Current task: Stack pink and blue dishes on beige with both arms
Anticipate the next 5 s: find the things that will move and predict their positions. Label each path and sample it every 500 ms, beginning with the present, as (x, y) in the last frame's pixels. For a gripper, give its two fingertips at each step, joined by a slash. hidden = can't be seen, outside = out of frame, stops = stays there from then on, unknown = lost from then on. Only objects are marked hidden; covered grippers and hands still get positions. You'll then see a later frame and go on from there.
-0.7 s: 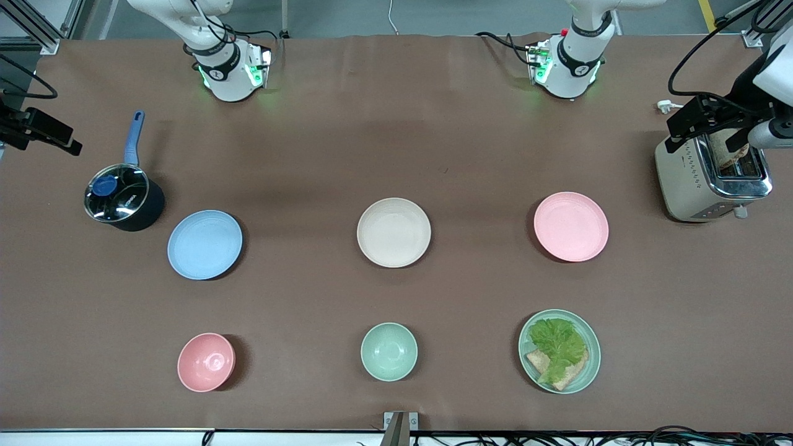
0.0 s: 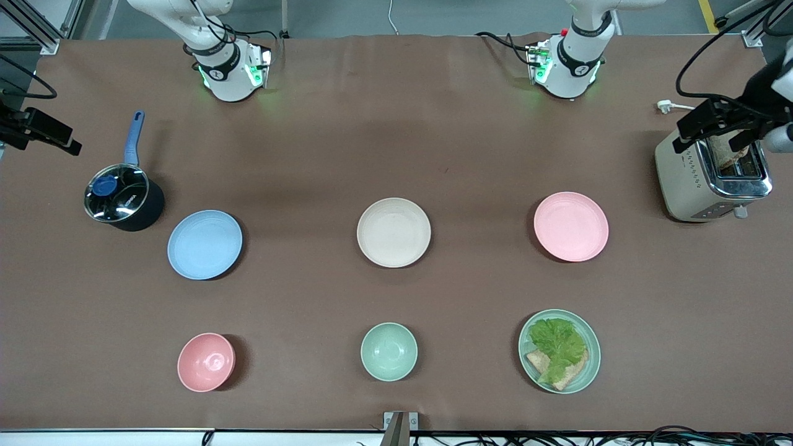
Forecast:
pink plate: (571, 227) (571, 227) (571, 227) (569, 226) (567, 226) (557, 230) (478, 218) (417, 220) (398, 228) stops
blue plate: (204, 244) (204, 244) (204, 244) (204, 244) (204, 244) (205, 244) (195, 243) (192, 241) (225, 233) (304, 220) (381, 212)
robot's left gripper: (677, 149)/(728, 148) (675, 182)/(716, 185) (620, 226)/(650, 229) (603, 237)/(628, 239) (591, 233)/(605, 234) (597, 237)/(599, 237) (516, 216)/(518, 216) (432, 220)/(433, 220) (427, 232)/(441, 233) (467, 233)/(505, 232) (594, 215)/(642, 212)
robot's right gripper: (29, 146)/(78, 151) (43, 168)/(89, 174) (103, 222)/(138, 225) (138, 242)/(164, 240) (161, 244)/(180, 243) (176, 242)/(186, 241) (170, 241)/(171, 240) (141, 234)/(143, 234) (179, 229)/(181, 229) (264, 210)/(266, 211) (347, 204)/(349, 204)

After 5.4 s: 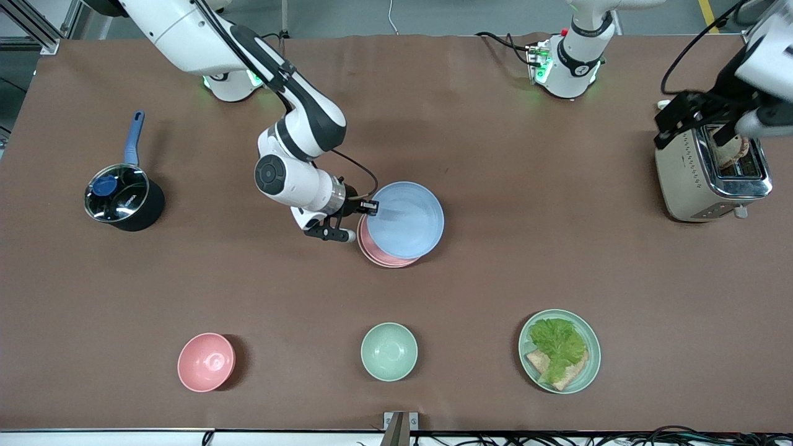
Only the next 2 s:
robot's right gripper: (372, 211)/(374, 212) (367, 216)/(369, 216) (349, 219)/(367, 221) (261, 213)/(296, 218) (106, 201)/(147, 213)

